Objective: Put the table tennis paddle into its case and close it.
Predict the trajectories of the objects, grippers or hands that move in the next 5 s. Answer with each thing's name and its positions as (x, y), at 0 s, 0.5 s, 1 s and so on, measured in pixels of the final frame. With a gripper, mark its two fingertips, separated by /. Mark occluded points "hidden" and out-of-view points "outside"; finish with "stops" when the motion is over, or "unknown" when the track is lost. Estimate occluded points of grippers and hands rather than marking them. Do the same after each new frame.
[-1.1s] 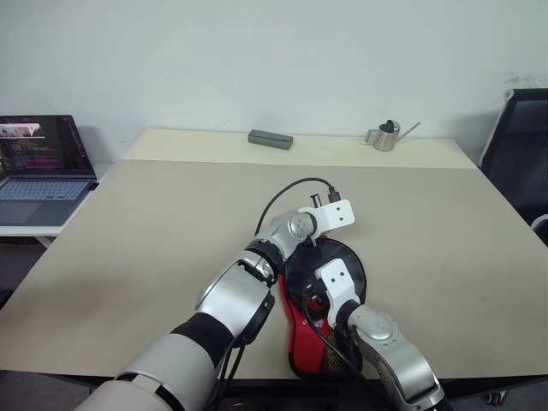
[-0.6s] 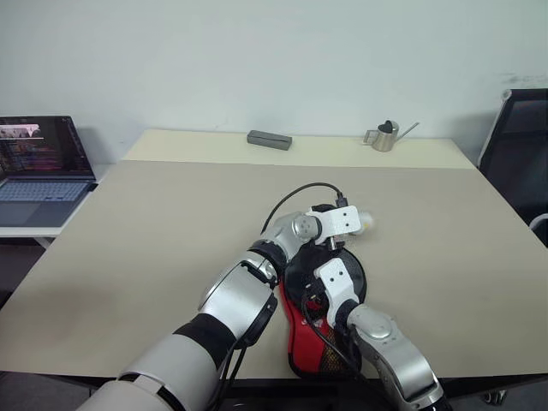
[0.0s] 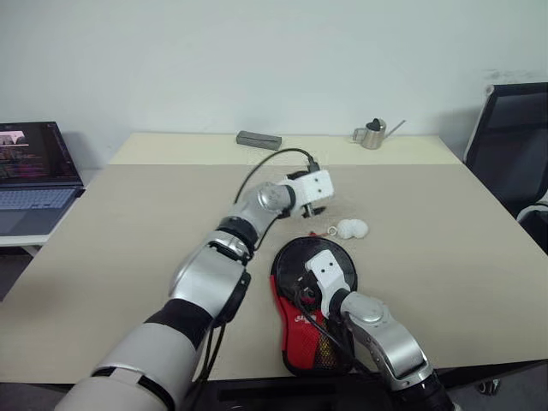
red and black paddle case: (315, 304) (315, 304) (321, 302) (321, 302) (321, 302) (321, 302) (321, 302) (320, 301) (321, 301) (325, 301) (327, 303)
white plush zipper charm: (352, 229) (352, 229) (360, 225) (360, 225) (360, 225) (360, 225) (360, 226) (360, 228) (367, 237) (379, 251) (399, 271)
left gripper: (314, 177)/(326, 209) (268, 181)/(283, 208) (277, 210)/(289, 239) (304, 229)/(311, 262) (322, 239)/(330, 270) (325, 250)/(333, 278) (326, 255)/(334, 282) (326, 258)/(335, 285) (327, 261)/(336, 287) (331, 263)/(339, 289) (334, 266)/(341, 291)
right gripper: (292, 269)/(281, 289) (293, 265)/(279, 285) (335, 273)/(318, 296) (393, 227)/(372, 250) (396, 214)/(377, 238) (364, 208)/(350, 232) (356, 213)/(346, 234) (358, 220)/(353, 234) (366, 231)/(364, 241) (380, 245)/(378, 254) (401, 265)/(399, 275)

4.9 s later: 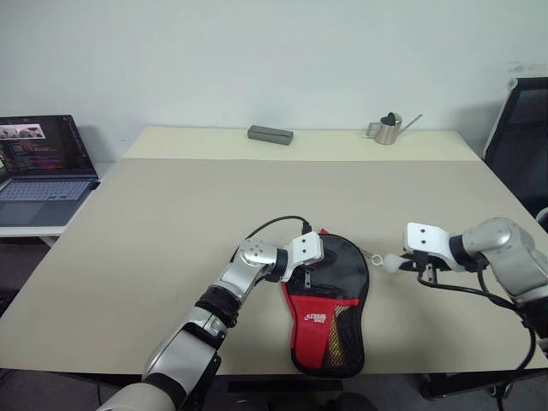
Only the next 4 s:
red and black paddle case: (326, 302) (328, 304) (330, 306) (333, 308) (336, 311) (332, 308) (328, 305) (325, 303) (324, 302)
white plush zipper charm: (397, 264) (405, 302) hidden hidden hidden hidden (353, 383) (358, 393) (360, 399)
left gripper: (333, 265)/(341, 290) (335, 268)/(342, 292) (338, 270)/(345, 295) (341, 273)/(347, 298) (344, 277)/(350, 301) (338, 263)/(345, 291) (332, 249)/(340, 281) (301, 228)/(310, 260) (241, 218)/(259, 246)
right gripper: (399, 258)/(397, 267) (408, 294)/(407, 306) (410, 335)/(410, 343) (412, 377)/(410, 381) (411, 409)/(409, 409) (396, 340)/(394, 347) (381, 269)/(378, 283) (382, 234)/(378, 250) (398, 227)/(396, 241)

